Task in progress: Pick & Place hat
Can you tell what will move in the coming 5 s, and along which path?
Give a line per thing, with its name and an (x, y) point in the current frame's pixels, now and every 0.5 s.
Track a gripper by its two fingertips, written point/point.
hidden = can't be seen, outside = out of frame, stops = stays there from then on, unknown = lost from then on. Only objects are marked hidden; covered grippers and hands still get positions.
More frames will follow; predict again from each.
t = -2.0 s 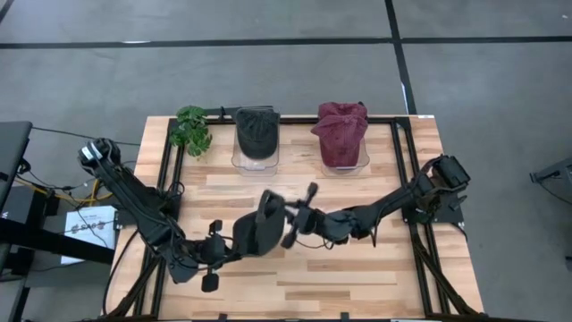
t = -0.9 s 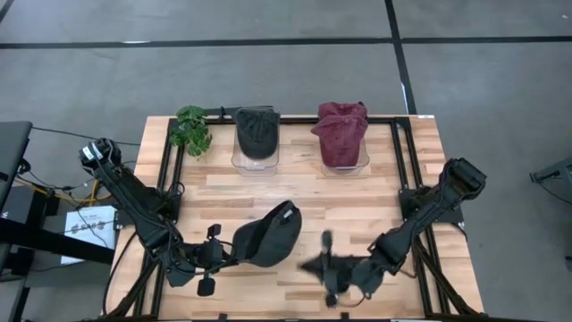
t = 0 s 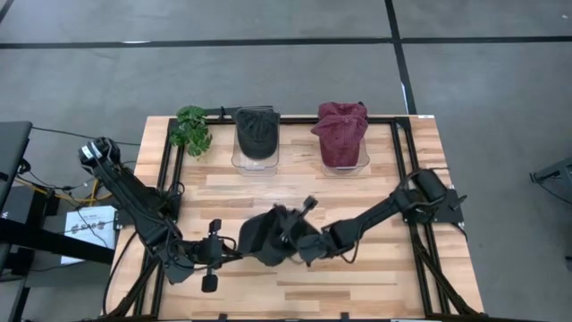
dark gray baseball cap: (267, 238) (269, 239) (270, 240) (270, 240) (275, 235) (280, 229) (282, 232) (283, 236) (285, 243) (287, 247) (288, 250)
robot's left gripper: (242, 256)/(242, 257) (242, 257)/(242, 258) (242, 257)/(242, 258) (242, 258)/(242, 259) (242, 258)/(242, 258) (249, 248)/(249, 248) (249, 257)/(249, 257) (252, 251)/(252, 252) (254, 254)/(254, 255) (252, 261)/(251, 261) (251, 263)/(251, 263)
robot's right gripper: (275, 204)/(275, 204) (278, 225)/(278, 225) (276, 186)/(276, 186) (282, 195)/(282, 195) (293, 163)/(293, 163) (311, 202)/(311, 202) (307, 186)/(307, 186) (282, 211)/(282, 211) (286, 208)/(286, 208) (278, 219)/(278, 219) (288, 187)/(288, 187)

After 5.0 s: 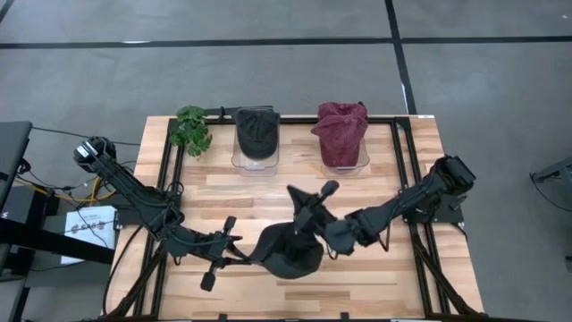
dark gray baseball cap: (288, 250) (269, 276) (256, 291) (258, 288) (259, 285) (260, 284) (261, 281) (263, 276) (263, 274) (266, 271) (293, 276)
robot's left gripper: (251, 263)/(251, 263) (227, 280)/(226, 281) (210, 293)/(210, 294) (214, 291)/(213, 292) (215, 289)/(214, 290) (216, 288)/(215, 289) (216, 288)/(215, 289) (220, 282)/(219, 284) (220, 282)/(220, 283) (225, 275)/(225, 277) (234, 264)/(230, 273)
robot's right gripper: (288, 187)/(288, 187) (293, 194)/(293, 194) (303, 274)/(303, 274) (304, 274)/(303, 269) (303, 286)/(302, 281) (297, 275)/(295, 270) (304, 289)/(300, 279) (303, 292)/(297, 282) (295, 281)/(289, 272) (290, 277)/(290, 276) (290, 276)/(290, 276)

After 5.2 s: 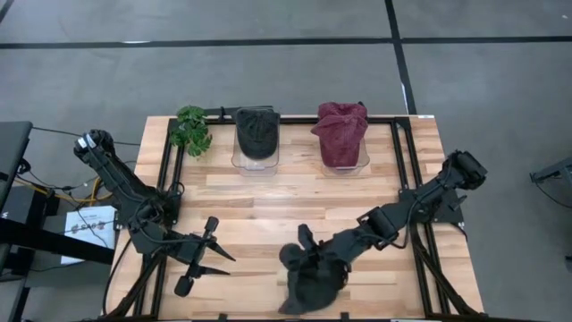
dark gray baseball cap: (309, 281) (269, 246) (272, 242) (275, 238) (276, 234) (280, 232) (283, 227) (283, 231) (283, 235) (283, 240) (278, 249)
robot's left gripper: (235, 262)/(230, 274) (257, 251)/(254, 261) (266, 249)/(263, 259) (273, 237)/(270, 247) (278, 233)/(276, 242) (276, 228)/(275, 237) (275, 224)/(275, 233) (274, 224)/(274, 227) (271, 246)/(271, 246) (270, 248)/(270, 248) (268, 241)/(268, 242)
robot's right gripper: (291, 270)/(291, 270) (282, 244)/(282, 244) (281, 236)/(281, 236) (277, 226)/(277, 226) (279, 225)/(279, 225) (282, 225)/(282, 225) (283, 225)/(283, 225) (284, 228)/(284, 228) (290, 230)/(288, 227) (298, 244)/(294, 237) (301, 246)/(298, 240)

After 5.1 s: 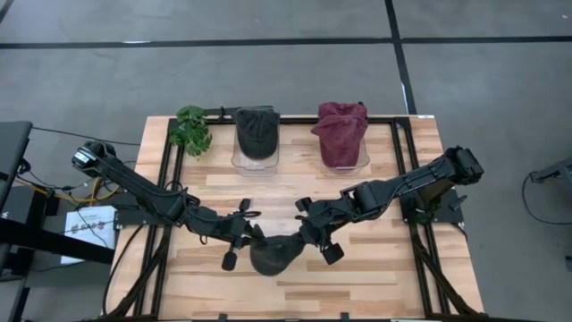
dark gray baseball cap: (277, 250) (277, 248) (278, 246) (278, 248) (282, 248) (281, 248) (279, 249) (276, 249) (265, 241) (253, 216) (252, 176)
robot's left gripper: (268, 241)/(268, 241) (268, 242)/(268, 242) (267, 244)/(266, 248) (266, 245)/(265, 248) (270, 239)/(267, 249) (274, 244)/(271, 253) (273, 247)/(273, 248) (272, 249)/(272, 249) (260, 240)/(260, 240) (239, 214)/(239, 215) (235, 166)/(235, 167)
robot's right gripper: (300, 244)/(298, 240) (297, 243)/(297, 243) (297, 243)/(297, 243) (296, 243)/(296, 243) (296, 243)/(296, 243) (296, 243)/(296, 243) (295, 244)/(295, 243) (303, 249)/(297, 238) (312, 241)/(305, 226) (321, 233)/(316, 219) (316, 225)/(314, 211)

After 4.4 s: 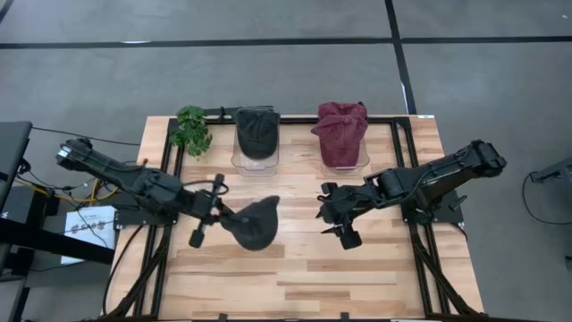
dark gray baseball cap: (253, 224) (253, 184) (252, 144) (254, 133) (256, 138) stops
robot's left gripper: (243, 221)/(242, 222) (234, 173)/(234, 173) (238, 133)/(238, 134) (245, 125)/(245, 125) (251, 135)/(251, 135) (248, 123)/(248, 124) (251, 138)/(251, 138) (250, 139)/(250, 139) (251, 131)/(250, 137) (246, 119)/(246, 128) (231, 135)/(231, 143)
robot's right gripper: (322, 233)/(317, 219) (317, 225)/(313, 211) (312, 231)/(310, 218) (307, 231)/(305, 218) (307, 230)/(305, 217) (305, 222)/(303, 209) (302, 221)/(301, 208) (302, 221)/(301, 208) (302, 220)/(301, 207) (302, 220)/(301, 207) (300, 203)/(302, 190)

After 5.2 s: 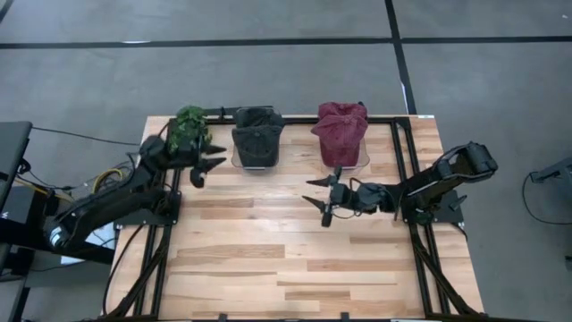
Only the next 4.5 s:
robot's right gripper: (302, 196)/(305, 183) (340, 203)/(340, 189) (353, 212)/(351, 198) stops

